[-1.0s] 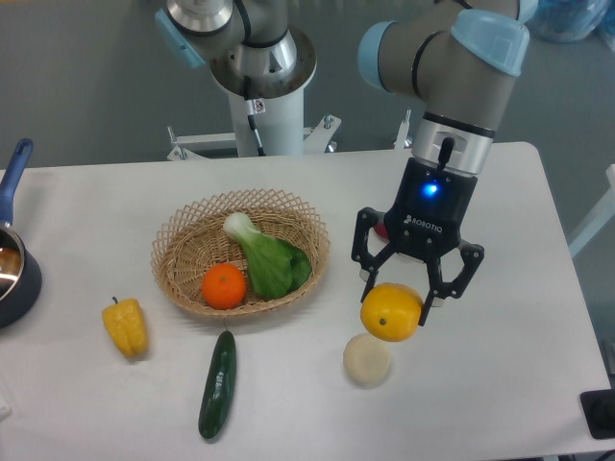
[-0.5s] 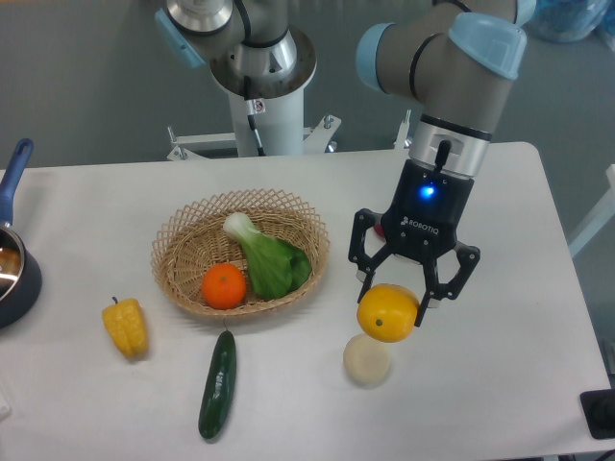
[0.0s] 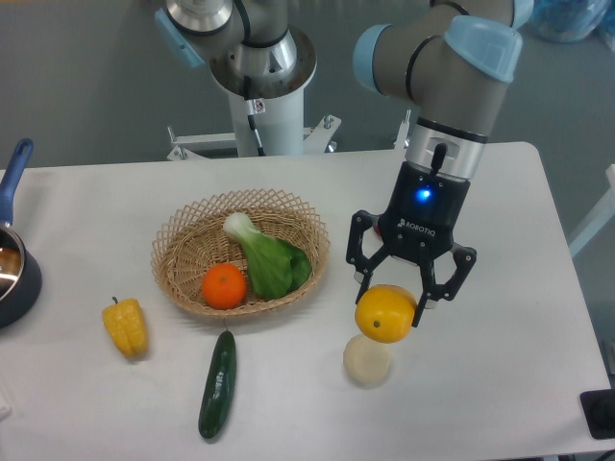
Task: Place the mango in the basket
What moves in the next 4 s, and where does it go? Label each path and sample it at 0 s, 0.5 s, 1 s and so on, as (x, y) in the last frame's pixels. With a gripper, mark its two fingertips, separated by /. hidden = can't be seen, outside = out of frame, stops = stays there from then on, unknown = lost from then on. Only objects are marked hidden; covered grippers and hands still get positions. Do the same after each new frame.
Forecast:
yellow mango: (385, 313) (371, 321) (317, 290) (277, 250) (266, 231) (271, 229) (272, 223) stops
black two-finger gripper: (358, 303)/(415, 326) (347, 311)/(398, 332) (300, 280)/(340, 301) (267, 241)/(300, 261) (257, 222)/(288, 243) (257, 223)/(298, 252) (264, 228)/(313, 261) (346, 269)/(406, 301) (451, 224)/(514, 257)

